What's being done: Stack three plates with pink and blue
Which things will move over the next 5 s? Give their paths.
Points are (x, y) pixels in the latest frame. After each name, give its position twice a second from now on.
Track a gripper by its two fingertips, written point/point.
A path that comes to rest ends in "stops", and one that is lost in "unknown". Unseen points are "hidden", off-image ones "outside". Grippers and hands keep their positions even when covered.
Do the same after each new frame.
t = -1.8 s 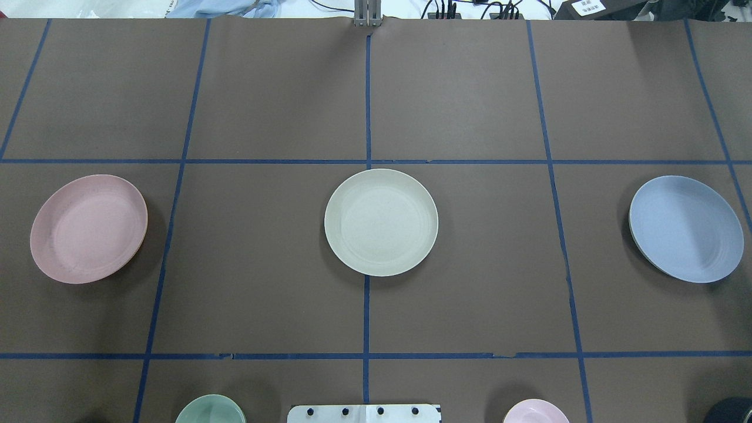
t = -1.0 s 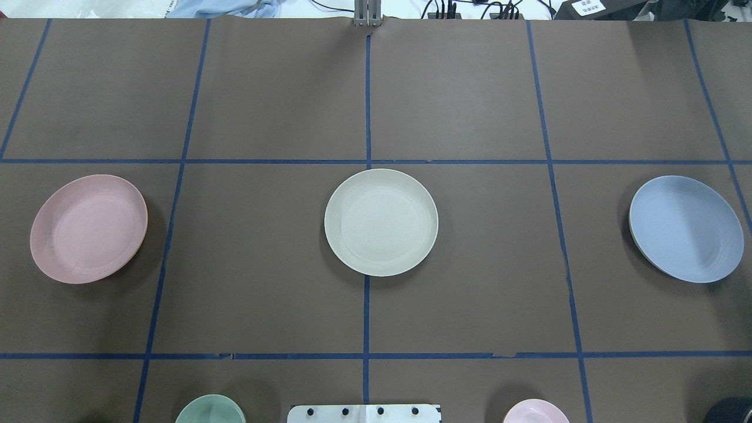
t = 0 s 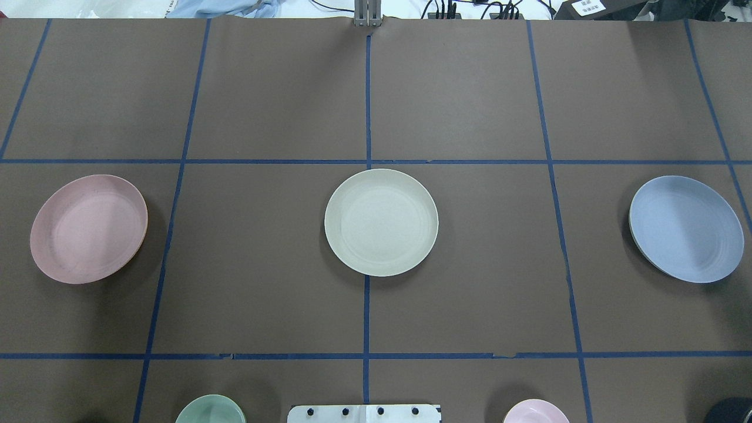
pink plate: (89, 228) (90, 228) (91, 229) (92, 229) (90, 225) (88, 221) (86, 217) (119, 165) (167, 157) (231, 159) (253, 159)
robot's left gripper: outside outside/(23, 207) (19, 224)/(51, 224) (34, 229)/(50, 229) (36, 229)/(44, 229) (37, 228)/(39, 228) (26, 204)/(28, 204) (60, 171)/(61, 170) (126, 171)/(128, 170) (172, 177)/(174, 177) (193, 177)/(194, 176)
robot's right gripper: outside outside outside outside outside outside outside outside (732, 206)/outside (724, 222)/outside (724, 228)/(748, 225)

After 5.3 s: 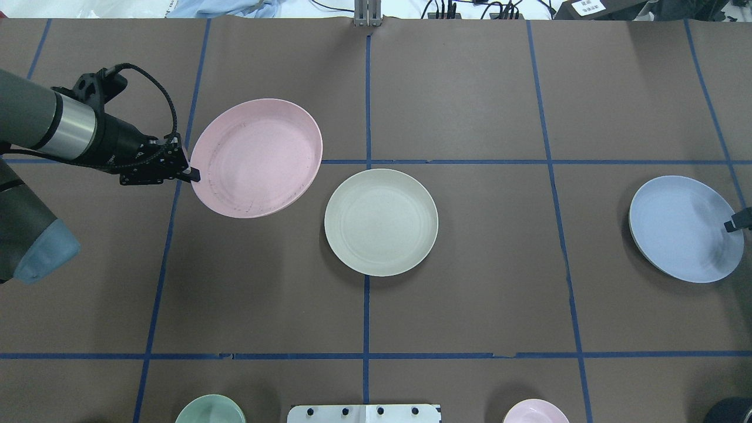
pink plate: (256, 159) (314, 173) (344, 187) (377, 207) (382, 220) stops
blue plate: (686, 229) (679, 239) (669, 234) (676, 214) (665, 195) (632, 174) (561, 154) (484, 165) (406, 191) (375, 207) (379, 214)
robot's left gripper: (202, 178)/(204, 177) (252, 192)/(254, 191) (295, 219)/(297, 218) (323, 230)/(325, 229) (324, 232)/(329, 229) (291, 227)/(325, 209) (236, 208)/(280, 195) (196, 195)/(240, 186) (189, 194)/(234, 185) (167, 193)/(212, 186) (146, 185)/(192, 180)
robot's right gripper: (726, 230)/(738, 229) (719, 234)/(723, 234) (718, 220)/(720, 220) (719, 202)/(720, 202) (714, 193)/(716, 194) (693, 170)/(694, 170) (601, 160)/(603, 161) (496, 187)/(498, 187) (434, 210)/(436, 211) (427, 217)/(430, 218) (425, 216)/(438, 220)

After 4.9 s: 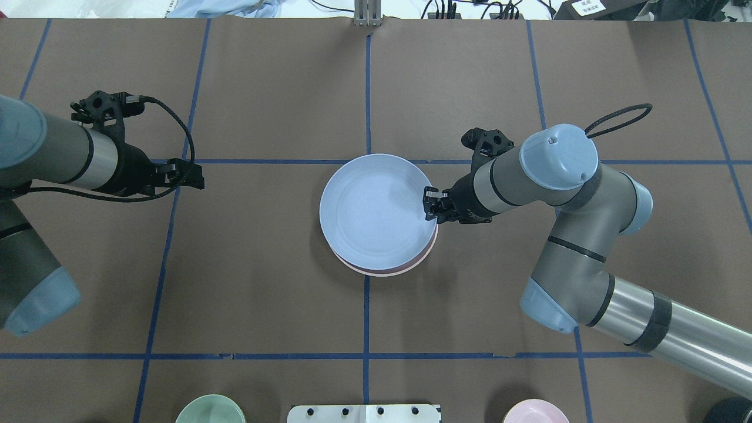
robot's left gripper: (152, 188)/(198, 182) (82, 157)/(128, 158) outside outside outside outside outside outside outside stops
robot's right gripper: (427, 217)/(435, 219) (426, 199)/(461, 211) (497, 168)/(538, 179) (634, 164)/(679, 159) (739, 173)/outside outside outside outside outside outside outside

